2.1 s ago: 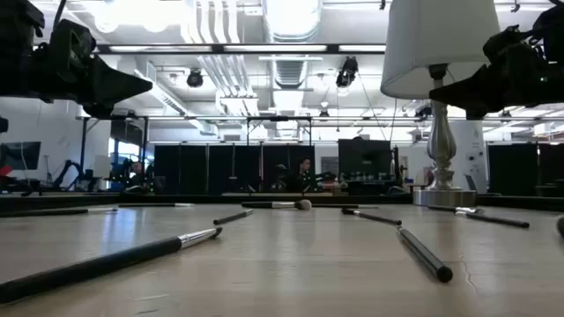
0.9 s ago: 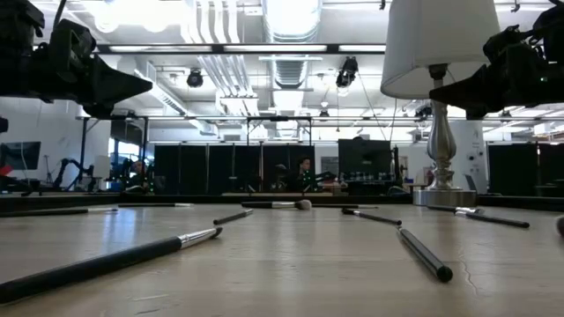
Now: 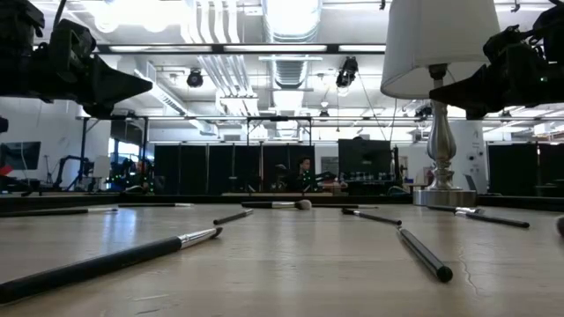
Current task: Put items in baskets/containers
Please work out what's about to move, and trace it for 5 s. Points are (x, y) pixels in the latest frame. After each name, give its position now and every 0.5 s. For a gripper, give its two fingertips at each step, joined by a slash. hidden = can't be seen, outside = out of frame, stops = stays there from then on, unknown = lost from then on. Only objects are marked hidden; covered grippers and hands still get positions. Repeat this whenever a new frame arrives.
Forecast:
robot's left gripper: (148, 94)/(148, 94) (148, 94)/(148, 94) (148, 94)/(148, 94) (149, 91)/(149, 91) (146, 92)/(146, 92) (149, 98)/(149, 98) (151, 93)/(151, 93) (150, 103)/(150, 103) (151, 101)/(151, 101) (151, 102)/(151, 102) (151, 109)/(151, 109)
robot's right gripper: (429, 96)/(429, 96) (429, 96)/(429, 96) (430, 73)/(430, 73) (419, 100)/(419, 100) (424, 130)/(425, 130) (461, 192)/(467, 193) (463, 193)/(480, 196) (448, 195)/(463, 198) (448, 209)/(461, 212) (449, 220)/(459, 222) (447, 216)/(447, 216)

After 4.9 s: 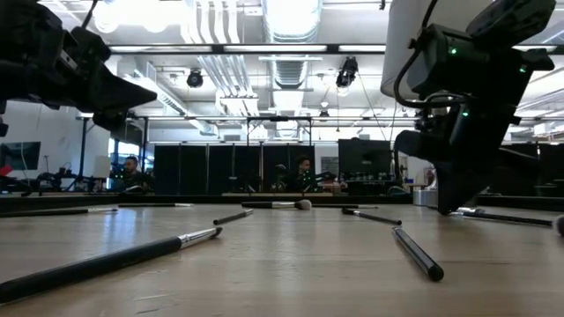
slim black makeup brush: (501, 217) (504, 197) (513, 80) hidden hidden hidden (509, 44) (439, 79) (490, 52) hidden hidden
robot's left gripper: (151, 108)/(151, 108) (151, 109)/(151, 109) (151, 112)/(151, 112) (152, 114)/(152, 114) (152, 116)/(152, 116) (152, 116)/(152, 116) (152, 116)/(152, 116) (152, 118)/(152, 118) (152, 120)/(152, 120) stops
robot's right gripper: (446, 216)/(447, 217) (437, 183)/(437, 183) (453, 66)/(453, 66) outside outside outside outside (399, 17)/(399, 17) outside outside outside

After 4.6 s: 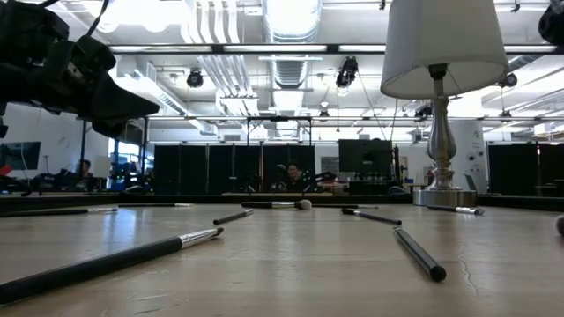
black-handled makeup brush: (420, 254) (420, 254) (421, 254) (421, 254) (421, 254) (421, 254) (421, 254) (421, 254) (421, 254) (421, 254) (459, 253)
robot's left gripper: (153, 120)/(153, 120) (152, 124)/(152, 124) (152, 124)/(152, 124) (152, 124)/(152, 124) (152, 124)/(152, 124) (152, 124)/(152, 124) (152, 124)/(152, 124) (150, 132)/(150, 132) stops
robot's right gripper: outside outside outside outside outside outside outside (408, 76)/(408, 76) (392, 152)/(396, 156) (385, 206)/(405, 210) (393, 226)/(406, 227)

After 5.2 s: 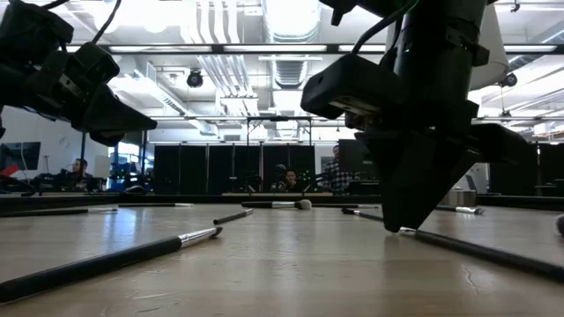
black-handled makeup brush: (485, 253) (486, 240) hidden hidden hidden hidden hidden hidden hidden hidden hidden
robot's left gripper: (150, 133)/(150, 133) (150, 133)/(150, 133) (150, 133)/(150, 133) (149, 135)/(149, 135) (149, 135)/(149, 135) (149, 135)/(149, 135) (149, 135)/(149, 135) (149, 135)/(149, 135) (149, 135)/(149, 135) (131, 112)/(131, 112) (132, 114)/(132, 114)
robot's right gripper: (393, 235)/(403, 237) (406, 241)/(408, 241) (366, 168)/(366, 168) (480, 40)/(480, 40) outside outside outside outside outside outside outside

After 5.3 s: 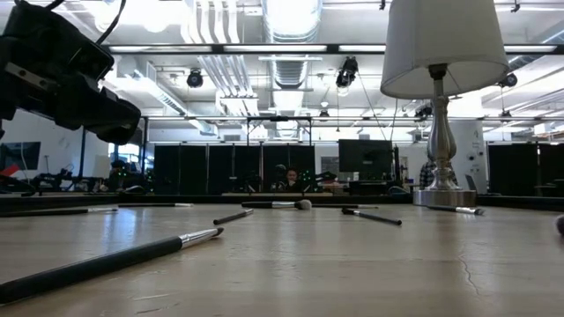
robot's left gripper: (132, 118)/(132, 118) (133, 119)/(133, 119) (133, 120)/(133, 120) (133, 120)/(133, 120) (133, 120)/(133, 120) (133, 120)/(133, 120) (133, 120)/(133, 120) (133, 121)/(133, 121) (132, 122)/(132, 122) (131, 122)/(131, 122) (106, 131)/(106, 131)
robot's right gripper: outside outside outside outside outside outside outside outside outside (496, 2)/(495, 3) (330, 76)/(330, 76)

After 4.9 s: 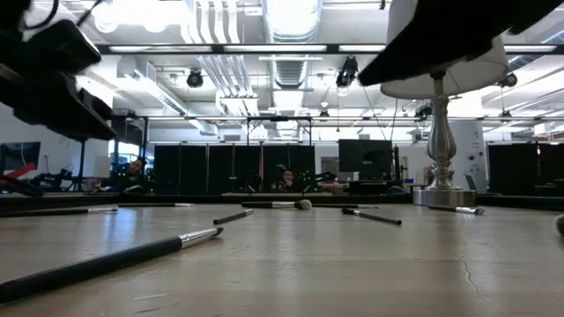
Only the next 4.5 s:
thin black and silver makeup brush: (56, 212) (56, 212) (56, 212) (56, 212) (52, 212) (47, 212) (45, 212) (71, 197) (136, 157) (188, 126)
robot's left gripper: (109, 130)/(109, 130) (122, 162)/(122, 162) (121, 190)/(123, 191) (114, 205)/(116, 206) (118, 204)/(118, 204) (109, 202)/(109, 202) (101, 202)/(104, 202) (96, 211)/(96, 211) (160, 172)/(160, 172) (219, 70)/(219, 70)
robot's right gripper: (354, 82)/(354, 82) (306, 84)/(306, 84) (311, 95)/(311, 95) (310, 92)/(310, 92) (310, 90)/(310, 91) (310, 90)/(310, 90) (310, 90)/(310, 90) (310, 90)/(310, 91) (321, 104)/(321, 104) (313, 66)/(313, 67)

